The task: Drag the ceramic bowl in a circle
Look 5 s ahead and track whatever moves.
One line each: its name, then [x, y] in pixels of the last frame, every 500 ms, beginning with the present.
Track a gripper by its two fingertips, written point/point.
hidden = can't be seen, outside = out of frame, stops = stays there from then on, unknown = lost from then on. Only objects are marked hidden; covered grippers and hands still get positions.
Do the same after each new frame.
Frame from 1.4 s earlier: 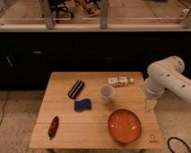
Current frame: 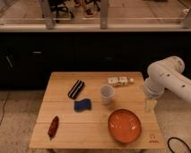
robot's right gripper: [147, 110]/[142, 89] [147, 110]/[142, 89] [147, 110]/[142, 89] [147, 110]/[142, 89] [147, 110]/[142, 89] [147, 110]/[142, 89] [147, 112]/[140, 91] [147, 116]/[138, 94] [146, 119]/[136, 98] [145, 122]/[133, 102] [144, 124]/[131, 105]

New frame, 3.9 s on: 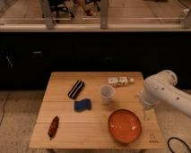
robot's right gripper: [146, 119]/[136, 98] [146, 122]/[134, 101] [145, 124]/[132, 105] [143, 125]/[130, 107] [142, 126]/[129, 108] [141, 126]/[127, 109] [140, 126]/[126, 110] [139, 126]/[125, 110] [139, 125]/[124, 109] stops

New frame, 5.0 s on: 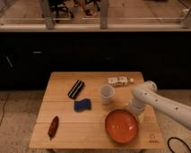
robot's right gripper: [139, 123]/[124, 109] [138, 122]/[125, 109] [137, 120]/[126, 109] [140, 121]/[125, 107] [139, 119]/[126, 107] [142, 119]/[125, 104] [143, 120]/[126, 106] [143, 121]/[126, 107] [143, 121]/[125, 109] stops

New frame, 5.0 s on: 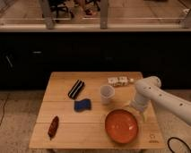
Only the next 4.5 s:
orange ceramic bowl: [121, 126] [121, 127] [121, 128] [121, 128] [121, 129] [121, 130] stops
robot's right gripper: [143, 121]/[124, 110] [142, 121]/[124, 110] [142, 121]/[123, 110] [142, 121]/[123, 111] [142, 122]/[122, 111] [141, 122]/[122, 112] [141, 123]/[121, 113] [138, 122]/[119, 112] [135, 119]/[116, 108] [137, 120]/[118, 109]

